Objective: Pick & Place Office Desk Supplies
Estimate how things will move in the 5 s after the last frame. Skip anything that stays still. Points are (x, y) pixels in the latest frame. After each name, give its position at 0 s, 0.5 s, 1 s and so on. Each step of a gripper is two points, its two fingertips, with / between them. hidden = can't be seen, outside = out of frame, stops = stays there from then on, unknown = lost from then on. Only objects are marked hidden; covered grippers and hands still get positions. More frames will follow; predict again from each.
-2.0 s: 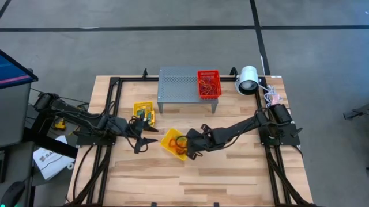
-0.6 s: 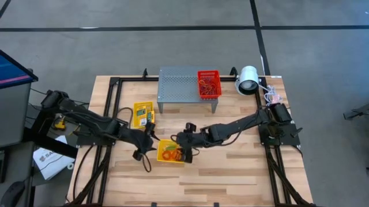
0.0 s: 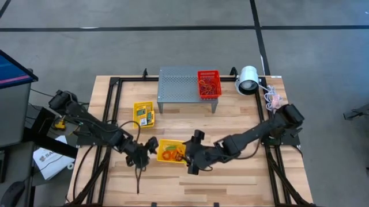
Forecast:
yellow basket with tape rolls: (172, 151) (172, 151) (172, 151) (172, 152) (172, 151) (172, 148) (175, 148) (180, 144) (183, 132) (183, 116) (183, 99)
robot's left gripper: (157, 152)/(150, 157) (160, 148)/(153, 151) (160, 152)/(154, 153) (160, 154)/(156, 155) (160, 154)/(156, 155) (161, 154)/(160, 155) (164, 156)/(164, 156) (168, 155)/(168, 155) (174, 142)/(174, 143) (177, 125)/(176, 125) (177, 112)/(177, 113)
robot's right gripper: (180, 155)/(182, 143) (181, 158)/(184, 146) (181, 159)/(185, 147) (181, 159)/(185, 147) (182, 159)/(185, 147) (182, 159)/(185, 147) (182, 159)/(186, 147) (190, 158)/(194, 147) (201, 158)/(206, 147) (208, 153)/(214, 143) (214, 150)/(221, 141)

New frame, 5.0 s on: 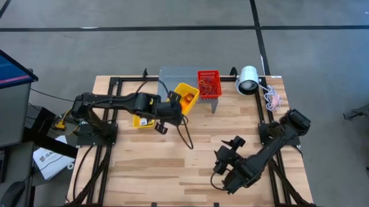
yellow basket with tape rolls: (183, 99) (180, 88) (182, 85) (186, 84) stops
robot's left gripper: (177, 112)/(177, 113) (176, 99)/(176, 99) (181, 96)/(181, 96) (184, 93)/(183, 95) (181, 80)/(180, 90) (178, 83)/(178, 96) (169, 102)/(167, 113) (164, 96)/(166, 106) (161, 84)/(163, 92) (166, 79)/(169, 85) (169, 81)/(172, 88)
robot's right gripper: (214, 150)/(221, 141) (216, 151)/(223, 141) (216, 151)/(223, 141) (216, 150)/(223, 141) (216, 150)/(222, 140) (205, 140)/(211, 130) (185, 134)/(187, 121) (181, 118)/(182, 107) (183, 119)/(183, 108) (185, 122)/(184, 111) (187, 113)/(188, 102)

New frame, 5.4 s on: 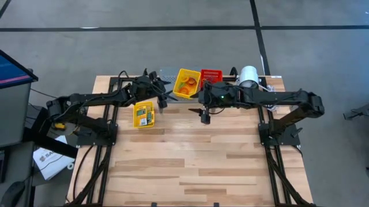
robot's left gripper: (171, 83)/(173, 90) (174, 86)/(176, 93) (161, 89)/(163, 96) (159, 103)/(160, 111) (152, 108)/(153, 115) (151, 115)/(152, 122) (150, 117)/(151, 124) (146, 124)/(146, 130) stops
robot's right gripper: (189, 109)/(190, 98) (189, 110)/(190, 98) (189, 110)/(191, 99) (188, 117)/(189, 105) (189, 124)/(189, 111) (186, 127)/(185, 114) (219, 129)/(216, 118) (217, 136)/(215, 124) stops

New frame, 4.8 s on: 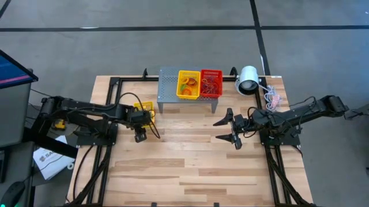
yellow basket with small boxes: (144, 114) (144, 114) (144, 114) (143, 115) (142, 116) (142, 116) (138, 104) (143, 95) (147, 87) (152, 79) (158, 81)
robot's left gripper: (143, 124)/(145, 130) (143, 126)/(145, 132) (142, 127)/(144, 133) (143, 130)/(143, 130) (144, 129)/(144, 130) (143, 127)/(143, 127) (140, 117)/(140, 117) (141, 107)/(141, 107) (143, 97)/(143, 97) (149, 91)/(149, 92) (154, 92)/(154, 92)

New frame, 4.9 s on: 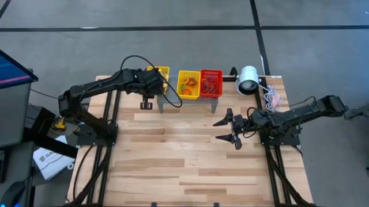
yellow basket with small boxes: (157, 81) (162, 83) (164, 82) stops
robot's left gripper: (153, 92)/(153, 92) (157, 94)/(157, 94) (160, 94)/(160, 94) (163, 94)/(163, 94) (164, 94)/(164, 95) (164, 88)/(164, 95) (166, 85)/(167, 94) (164, 88)/(164, 99) (151, 107)/(150, 113) (143, 119)/(143, 119) (136, 120)/(136, 120)
robot's right gripper: (215, 137)/(213, 126) (215, 137)/(213, 126) (215, 137)/(213, 126) (215, 137)/(213, 126) (215, 137)/(213, 126) (215, 137)/(213, 126) (215, 137)/(213, 126) (217, 138)/(214, 126) (235, 128)/(233, 122) (241, 124)/(241, 124) (253, 122)/(253, 122)

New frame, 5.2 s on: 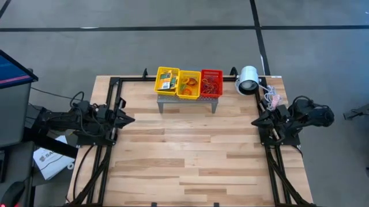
robot's left gripper: (136, 120)/(136, 120) (141, 123)/(141, 123) (144, 127)/(144, 127) (145, 128)/(145, 128) (148, 128)/(148, 128) (145, 129)/(145, 129) (144, 129)/(144, 129) (144, 128)/(144, 128) stops
robot's right gripper: (252, 123)/(252, 123) (243, 128)/(243, 128) (237, 132)/(237, 132) (235, 134)/(235, 134) stops

